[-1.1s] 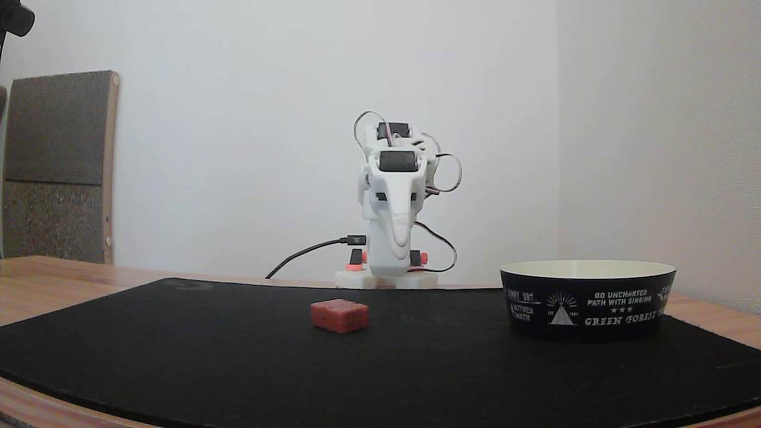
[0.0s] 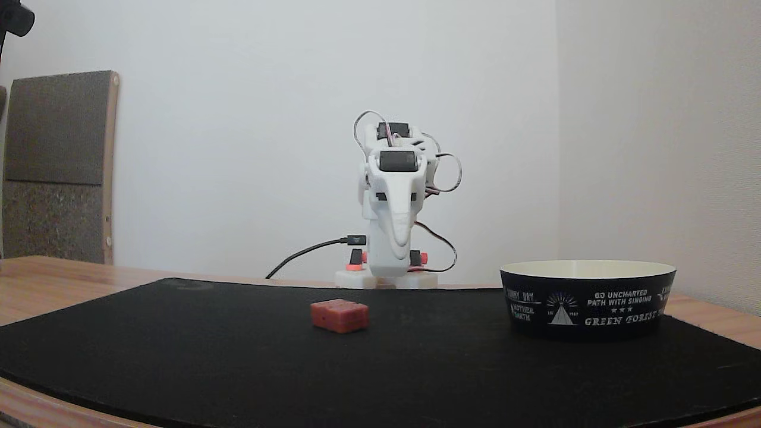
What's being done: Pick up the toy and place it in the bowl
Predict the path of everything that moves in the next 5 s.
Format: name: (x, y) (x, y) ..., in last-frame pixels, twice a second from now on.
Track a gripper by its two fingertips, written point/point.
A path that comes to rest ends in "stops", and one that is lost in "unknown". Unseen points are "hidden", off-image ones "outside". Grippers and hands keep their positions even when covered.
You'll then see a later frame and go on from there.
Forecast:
red toy block: (340, 315) (340, 315) (340, 315) (340, 315) (340, 315) (340, 315) (340, 315) (340, 315) (411, 235) (520, 242) (589, 263)
white robot gripper: (402, 246)/(401, 258) (402, 214)/(401, 257) (368, 193)/(383, 253) (288, 209)/(340, 244) (275, 272)/(341, 278) (299, 309)/(364, 303) (308, 327)/(365, 317) (316, 329)/(355, 317) (399, 244)/(416, 240) (528, 245)/(510, 247) (578, 263)/(543, 268)

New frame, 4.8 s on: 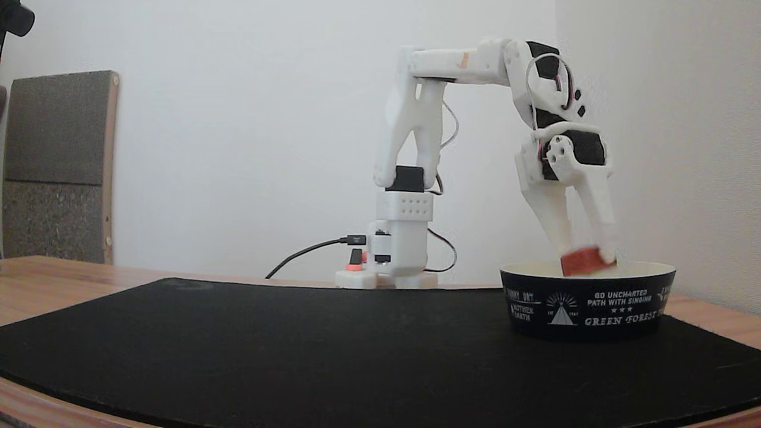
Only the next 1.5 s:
white robot gripper: (609, 263)/(568, 266) (531, 265)/(505, 270) (452, 266)/(442, 274) (405, 267)/(404, 276)

